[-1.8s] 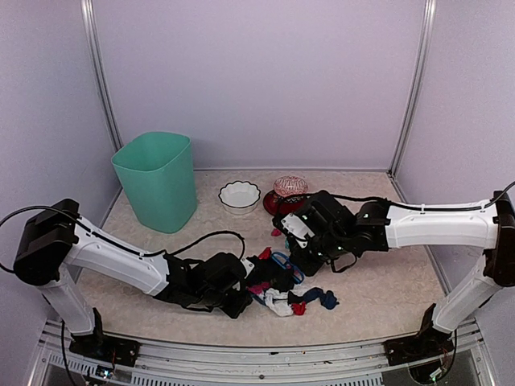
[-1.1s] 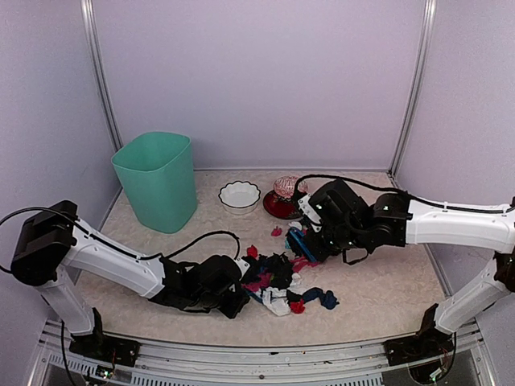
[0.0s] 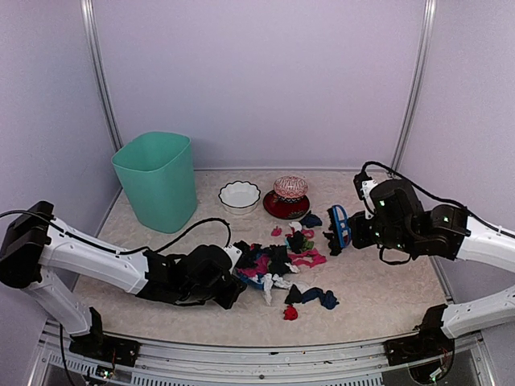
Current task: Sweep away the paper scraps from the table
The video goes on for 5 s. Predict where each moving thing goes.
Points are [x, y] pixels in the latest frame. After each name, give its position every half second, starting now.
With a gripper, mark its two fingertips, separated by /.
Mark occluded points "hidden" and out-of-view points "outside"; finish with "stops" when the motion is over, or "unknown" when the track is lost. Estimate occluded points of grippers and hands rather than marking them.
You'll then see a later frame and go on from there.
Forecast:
blue dustpan: [256, 275] [249, 263] [241, 250] [233, 230] [227, 209] [221, 189] [201, 170] [176, 152] [159, 140] [153, 134] [148, 119]
white twisted paper scrap: [269, 287] [263, 276] [258, 263] [251, 242] [244, 221] [237, 201] [216, 178] [190, 154] [167, 138] [150, 135] [143, 128]
crumpled pink paper scrap: [257, 266] [252, 254] [246, 241] [237, 220] [229, 201] [221, 181] [200, 163] [174, 145] [159, 133] hidden hidden
robot's left gripper: [239, 283]/[244, 286] [235, 275]/[240, 278] [226, 262]/[231, 264] [215, 247]/[220, 249] [211, 238]/[216, 240] [205, 208]/[210, 210] [185, 168]/[190, 168] [153, 156]/[157, 155] [148, 159]/[149, 155] [143, 153]/[142, 148] [143, 141]/[141, 136]

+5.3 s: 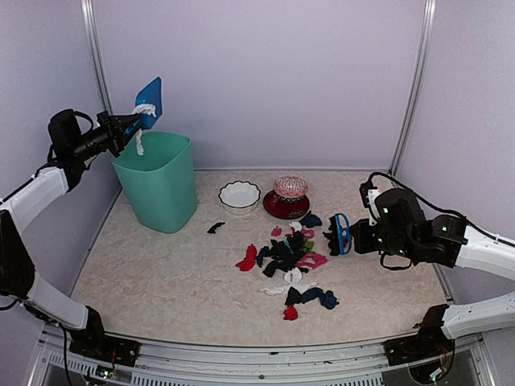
blue dustpan: [147, 105] [152, 113] [156, 118] [151, 104] [153, 94] [158, 76] [158, 95] [163, 120] [163, 134] [163, 138] [165, 139]
blue hand brush: [340, 234] [340, 235] [340, 236] [340, 236] [330, 230] [300, 216] [246, 223] [214, 229] [208, 233] [229, 244] [264, 256]
long red paper scrap: [247, 259] [247, 259] [247, 259] [247, 259] [247, 259] [247, 259] [247, 259] [247, 259] [247, 259] [248, 261] [263, 267]
white twisted paper scrap: [142, 119] [145, 128] [146, 131] [138, 119] hidden hidden hidden hidden hidden hidden hidden
black paper scraps: [282, 257] [282, 257] [282, 257] [282, 257] [282, 257] [282, 257] [282, 257] [282, 257] [282, 257] [283, 258] [295, 263]
robot's left gripper: [141, 123]/[140, 117] [141, 132]/[141, 128] [150, 128]/[147, 123] [143, 119]/[140, 115] [151, 113]/[148, 109] [146, 96]/[144, 92] [143, 120]/[144, 116] [143, 140]/[146, 138] [143, 152]/[146, 150] stops
robot's right gripper: [352, 229]/[353, 228] [352, 229]/[353, 229] [353, 231]/[354, 231] [351, 230]/[352, 230] [348, 230]/[349, 230] [315, 208]/[316, 208] [255, 218]/[256, 218] [223, 220]/[223, 221] [217, 225]/[218, 226] [237, 236]/[238, 237] [277, 252]/[277, 253]

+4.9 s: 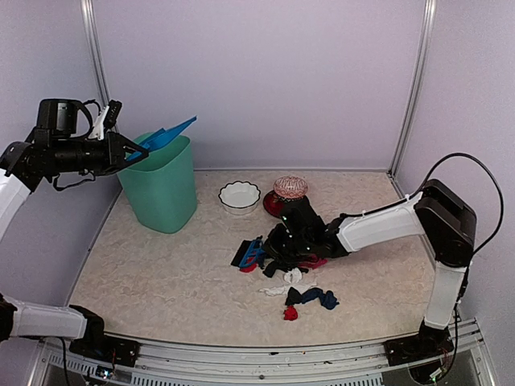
blue dustpan: [163, 138] [167, 139] [173, 139] [175, 141] [173, 141] [174, 142] [182, 146] [190, 150] [197, 153] [196, 153] [198, 157]
blue hand brush: [249, 253] [298, 263] [325, 226] [291, 217] [267, 229] [295, 233] [317, 228] [310, 243] [283, 285] [295, 290] [316, 265]
small red paper scrap: [291, 313] [291, 313] [291, 313] [291, 313] [291, 313] [291, 313] [291, 313] [291, 313] [291, 313] [308, 305] [323, 290]
long navy paper scrap: [321, 298] [328, 304] [334, 309] stops
pink looped paper scrap: [311, 261] hidden [361, 269] stops
long red paper scrap: [249, 263] [296, 276] [317, 271] [317, 271] [317, 271] [317, 271] [317, 271] [317, 271] [317, 271] hidden hidden
long white paper scrap: [286, 289] [298, 288] [315, 286] [315, 286] [315, 286] [315, 286] [315, 286] [315, 286] [315, 286] [323, 285] [332, 281]
black paper scraps: [284, 260] [321, 269] [341, 272] [341, 272] [341, 272] [341, 272] [341, 272] [341, 272] [341, 272] [342, 272] [346, 272]
robot's left gripper: [144, 155]/[147, 154] [148, 157]/[151, 155] [154, 156]/[158, 154] [156, 157]/[160, 155] [155, 157]/[158, 155] [155, 158]/[159, 156] [165, 162]/[169, 160] [171, 163]/[175, 161] [176, 169]/[180, 168] stops
robot's right gripper: [266, 248]/[266, 249] [315, 256]/[316, 257] [341, 217]/[342, 218] [302, 208]/[303, 209] [279, 220]/[280, 221] [310, 226]/[311, 227] [338, 225]/[338, 226] [325, 218]/[326, 219] [296, 270]/[297, 270] [304, 275]/[305, 275] [332, 252]/[333, 252]

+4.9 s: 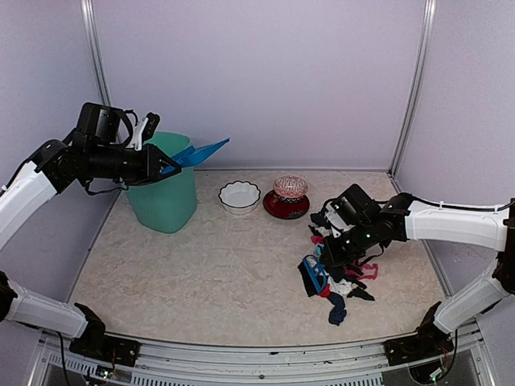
blue dustpan: [196, 154] [204, 163] [226, 204] [240, 234] [235, 236] [235, 239] [245, 251] [261, 273] [267, 287] [275, 296] [284, 297]
blue hand brush: [313, 275] [324, 240] [336, 211] [341, 194] [328, 205] [321, 220] [335, 211] [363, 211] [369, 232] [365, 240] [356, 245]
small red paper scrap: [323, 291] [320, 289] [317, 290] [315, 291] stops
small navy paper scrap: [319, 219] [319, 219] [319, 219] [320, 219] [320, 219] [316, 226] [312, 232] stops
robot's left gripper: [176, 171]/[179, 170] [183, 179]/[187, 178] [211, 217]/[216, 218] [215, 252]/[220, 255] [209, 251]/[214, 254] [209, 251]/[214, 254] [219, 259]/[223, 262] [238, 281]/[242, 285] [240, 293]/[244, 298] [245, 303]/[248, 308] [263, 304]/[266, 309]
robot's right gripper: [323, 260]/[324, 260] [337, 228]/[338, 228] [357, 192]/[358, 192] [344, 190]/[345, 189] [328, 200]/[328, 199] [328, 220]/[328, 219] [339, 208]/[340, 206] [372, 204]/[373, 204] [370, 229]/[371, 228] [365, 233]/[366, 232] [357, 239]/[358, 238]

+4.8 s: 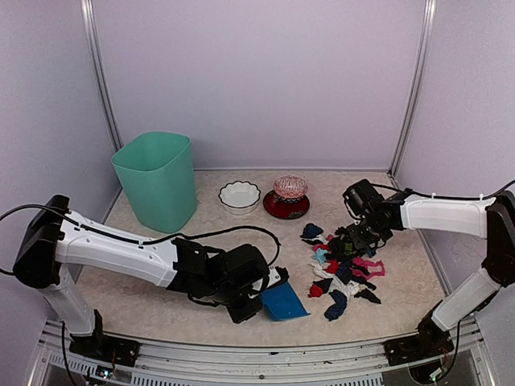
blue dustpan: [282, 301] [287, 293] [292, 284] [296, 277] [292, 274] [289, 272] [284, 266] [273, 242] [254, 215] [227, 177] [201, 160]
blue hand brush: [362, 241] [348, 249] [334, 257] [323, 262] [332, 254] [341, 246] [349, 238] [350, 234] [349, 231] [346, 230] [344, 232]
small red paper scrap: [315, 291] [309, 285] [304, 280] [298, 274] [294, 270] [290, 266] [285, 260] [274, 241] [254, 214] [225, 174] [195, 158]
pink looped paper scrap: [369, 268] [365, 271] [361, 274] [357, 277] stops
long red paper scrap: [332, 266] [324, 263] [316, 260] [309, 257] [308, 255] [307, 253] [307, 252] hidden [283, 261] stops
long white paper scrap: [332, 278] [325, 282] [318, 286] [312, 288] [308, 285] [304, 281] [299, 276] [291, 256] [271, 228] [243, 186] [214, 162]
black paper scraps: [350, 272] [341, 273] [332, 274] [325, 275] [323, 273] [320, 272] [318, 271] stops
robot's left gripper: [256, 304]/[259, 309] [273, 300]/[275, 305] [275, 287]/[279, 291] [274, 283]/[278, 286] [270, 284]/[273, 287] [269, 281]/[273, 285] [263, 273]/[267, 277] [254, 257]/[258, 261] [233, 234]/[237, 237] [205, 191]/[211, 193] [175, 159]/[180, 160]
robot's right gripper: [360, 236]/[361, 236] [351, 244]/[352, 243] [339, 255]/[340, 254] [322, 261]/[323, 261] [324, 257]/[325, 256] [347, 233]/[348, 233] [358, 231]/[359, 231] [361, 229]/[362, 229] [359, 226]/[360, 226] [355, 225]/[356, 224] [352, 228]/[353, 228]

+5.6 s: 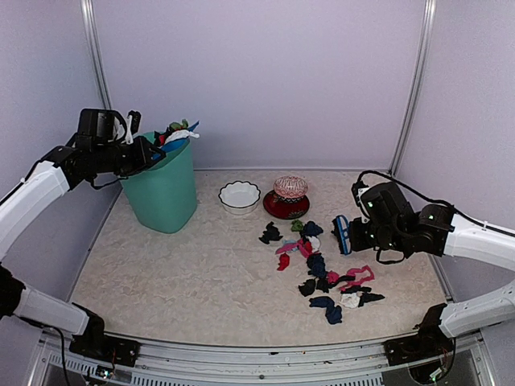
blue dustpan: [173, 142] [171, 135] [164, 129] [159, 112] [160, 102] [163, 96] [175, 101] [192, 112] [222, 149] [217, 173] [212, 185]
blue hand brush: [343, 235] [343, 234] [344, 233] [345, 233] [346, 232] [346, 232] [345, 234] [341, 234] [299, 217] [269, 223] [255, 227]
long white paper scrap: [182, 135] [168, 132] [145, 132] hidden hidden hidden hidden hidden hidden hidden hidden
robot's left gripper: [160, 157]/[164, 155] [157, 150]/[159, 146] [155, 146]/[154, 141] [150, 132]/[148, 127] [152, 125]/[150, 120] [154, 116]/[153, 111] [153, 120]/[153, 115] [176, 135]/[178, 131] [202, 169]/[206, 168] [198, 194]/[203, 194] [191, 205]/[196, 205]
robot's right gripper: [351, 229]/[353, 228] [352, 227]/[353, 227] [354, 227]/[355, 227] [356, 227]/[357, 227] [356, 227]/[357, 227] [356, 227]/[357, 227] [357, 227]/[358, 227] [351, 228]/[353, 228] [311, 211]/[312, 211] [273, 214]/[274, 215] [276, 228]/[277, 228]

